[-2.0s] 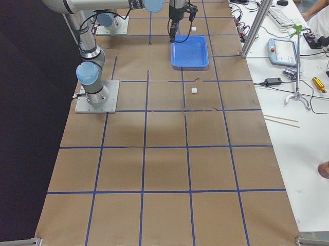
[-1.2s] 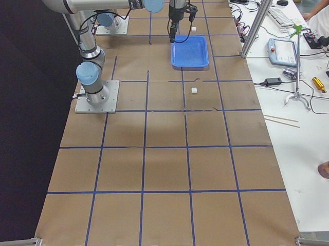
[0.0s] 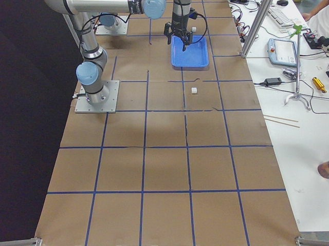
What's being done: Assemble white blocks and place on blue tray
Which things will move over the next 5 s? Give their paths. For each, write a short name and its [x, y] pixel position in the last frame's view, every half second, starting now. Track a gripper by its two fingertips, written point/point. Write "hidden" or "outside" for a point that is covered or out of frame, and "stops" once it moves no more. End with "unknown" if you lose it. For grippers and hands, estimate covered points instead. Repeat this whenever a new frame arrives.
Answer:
white block: [194, 29] hidden hidden hidden [194, 29] [194, 29] [194, 29] [194, 30] [194, 32] [192, 39] [190, 47]
robot's left gripper: [189, 2]/[186, 8] [192, 14]/[185, 17] [197, 20]/[187, 21] [200, 25]/[189, 24] [200, 28]/[190, 27] [199, 30]/[189, 29] [197, 31]/[191, 30] [197, 28]/[193, 28] [197, 30]/[193, 30] [193, 43]/[189, 43] [191, 50]/[187, 49]
robot's right gripper: [170, 44]/[183, 51] [175, 53]/[191, 56] [179, 62]/[196, 63] [186, 73]/[201, 73] [188, 83]/[202, 82] [187, 90]/[200, 89] [185, 91]/[198, 90] [187, 91]/[197, 91] [189, 91]/[196, 91] [192, 91]/[197, 91] [198, 87]/[203, 86]

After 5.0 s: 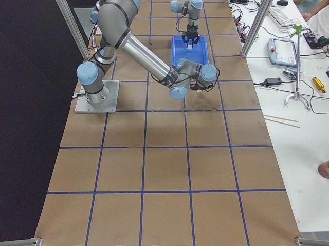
white block: [199, 90] [198, 84] [197, 79] [196, 73] [195, 70] [194, 63] [192, 58] [189, 51] [188, 50] [187, 52] [187, 54]
robot's left gripper: [191, 50]/[187, 49] [190, 52]/[186, 51] [192, 52]/[182, 51] [193, 50]/[183, 49] [193, 38]/[183, 38] [188, 17]/[176, 16] [183, 3]/[172, 5] outside outside stops
robot's right gripper: [198, 87]/[203, 86] [198, 76]/[204, 76] [196, 73]/[202, 74] [193, 74]/[199, 74] [192, 70]/[197, 70] [191, 64]/[197, 64] [190, 59]/[195, 60] [186, 50]/[191, 50] [185, 50]/[190, 50] [185, 54]/[190, 54] [185, 55]/[189, 55]

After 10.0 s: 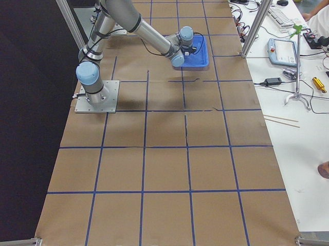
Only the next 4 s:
robot's right gripper: [184, 54]/[189, 54] [183, 54]/[190, 54] [182, 53]/[193, 53] [183, 52]/[195, 53] [184, 51]/[196, 54] [184, 50]/[194, 58] [184, 42]/[189, 52] [182, 35]/[185, 45] [180, 34]/[182, 44]

